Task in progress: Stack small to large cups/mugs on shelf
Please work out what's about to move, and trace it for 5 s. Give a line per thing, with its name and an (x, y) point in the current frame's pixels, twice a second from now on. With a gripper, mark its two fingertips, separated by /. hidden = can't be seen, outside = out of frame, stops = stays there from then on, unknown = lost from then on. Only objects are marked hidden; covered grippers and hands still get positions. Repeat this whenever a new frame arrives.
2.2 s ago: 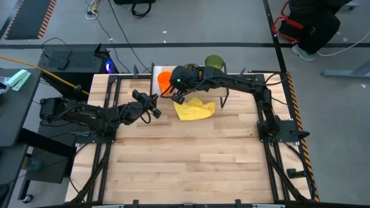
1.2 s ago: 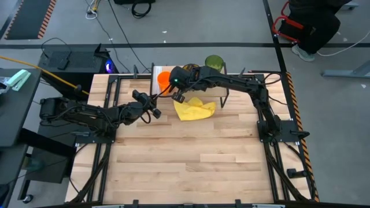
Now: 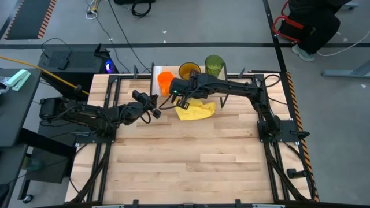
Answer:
robot's left gripper: (157, 95)/(158, 95) (157, 95)/(158, 96) (160, 99)/(161, 100) (163, 106)/(163, 106) (166, 119)/(167, 120) (167, 103)/(167, 104) (165, 97)/(166, 98) (166, 94)/(167, 95) (171, 108)/(171, 109) (162, 119)/(162, 120) (159, 129)/(159, 130)
robot's right gripper: (185, 89)/(185, 89) (189, 93)/(189, 93) (214, 107)/(214, 107) (228, 116)/(228, 116) (229, 124)/(229, 123) (228, 128)/(228, 128) (228, 127)/(228, 127) (228, 127)/(228, 127) (228, 128)/(228, 128) (231, 139)/(231, 138) (232, 145)/(232, 144)

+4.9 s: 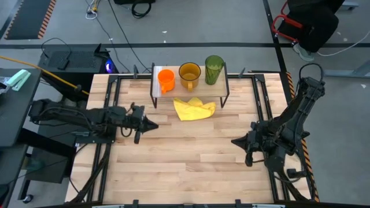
robot's left gripper: (159, 125)/(159, 126) (156, 125)/(156, 126) (150, 118)/(150, 118) (146, 113)/(146, 114) (140, 112)/(140, 113) (137, 111)/(137, 112) (139, 117)/(138, 117) (139, 117)/(138, 118) (139, 117)/(138, 119) (139, 118)/(138, 119) (137, 116)/(136, 117)
robot's right gripper: (231, 141)/(232, 141) (242, 141)/(242, 140) (259, 145)/(258, 144) (260, 129)/(260, 128) (263, 123)/(262, 123) (260, 129)/(259, 129) (262, 141)/(261, 140) (260, 141)/(260, 141) (250, 133)/(250, 133) (245, 127)/(245, 126) (245, 127)/(244, 127)

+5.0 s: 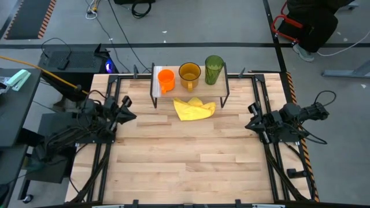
robot's left gripper: (137, 116)/(136, 117) (131, 117)/(131, 118) (132, 114)/(131, 115) (128, 116)/(128, 117) (134, 113)/(134, 114) (137, 100)/(137, 101) (138, 101)/(138, 102) (140, 102)/(140, 103) (142, 105)/(142, 106) (144, 109)/(144, 110) (144, 109)/(144, 110)
robot's right gripper: (245, 127)/(244, 127) (245, 128)/(245, 127) (245, 129)/(245, 128) (245, 129)/(245, 128) (242, 127)/(242, 127) (238, 111)/(238, 111) (235, 120)/(235, 119) (233, 121)/(233, 121) stops

